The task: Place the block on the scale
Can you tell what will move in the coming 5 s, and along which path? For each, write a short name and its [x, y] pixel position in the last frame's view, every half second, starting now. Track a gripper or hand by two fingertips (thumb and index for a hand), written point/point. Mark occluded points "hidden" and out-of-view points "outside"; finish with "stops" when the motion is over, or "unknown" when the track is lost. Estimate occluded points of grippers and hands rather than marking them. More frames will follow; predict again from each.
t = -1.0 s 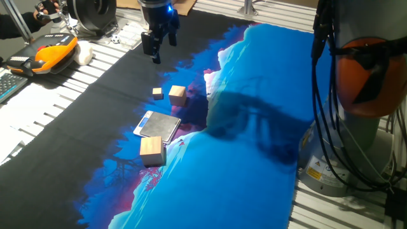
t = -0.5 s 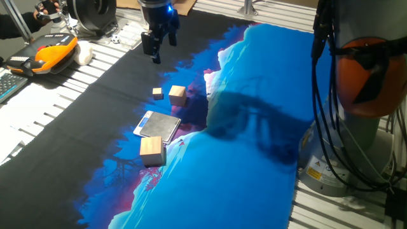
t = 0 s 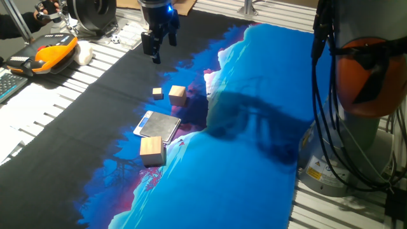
black two-finger gripper: [157, 62]/[173, 45] [159, 61]/[174, 50] [163, 60]/[171, 54] [166, 58]/[169, 56] [166, 58]/[169, 57] [166, 58]/[168, 57] [165, 58]/[168, 57] [165, 58]/[168, 57] [165, 58]/[167, 57] [160, 68]/[166, 62] [160, 82]/[171, 68]
human hand: [48, 17]/[57, 5] [48, 17]/[57, 5] [48, 17]/[57, 5] [48, 17]/[57, 5] [48, 17]/[57, 5] [44, 13]/[53, 4] [38, 8]/[47, 1] outside outside outside [31, 9]/[40, 3]

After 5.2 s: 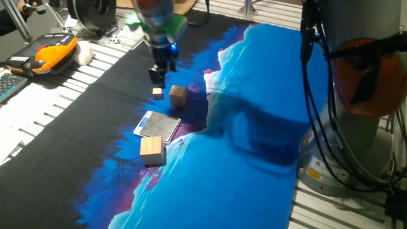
medium wooden block: [177, 96] [177, 96] [177, 96] [177, 97] [177, 96] [177, 91] [167, 94] [162, 104] [162, 111] [160, 113] [159, 116]
black two-finger gripper: [162, 87]/[173, 71] [170, 100]/[181, 81] [172, 105]/[181, 87] [174, 101]/[180, 88] [173, 97]/[180, 86] [170, 90]/[180, 80] [160, 93]/[174, 84] [154, 104]/[169, 95] [153, 109]/[169, 102] [151, 112]/[169, 107] [150, 114]/[167, 110]
human hand: [31, 9]/[40, 3] [34, 13]/[48, 2] [34, 13]/[49, 3] [34, 12]/[45, 3] [31, 10]/[41, 2] [27, 6]/[34, 1] [24, 5]/[32, 1] [29, 11]/[39, 5] [35, 13]/[47, 6] [32, 12]/[43, 6] [30, 13]/[40, 6]

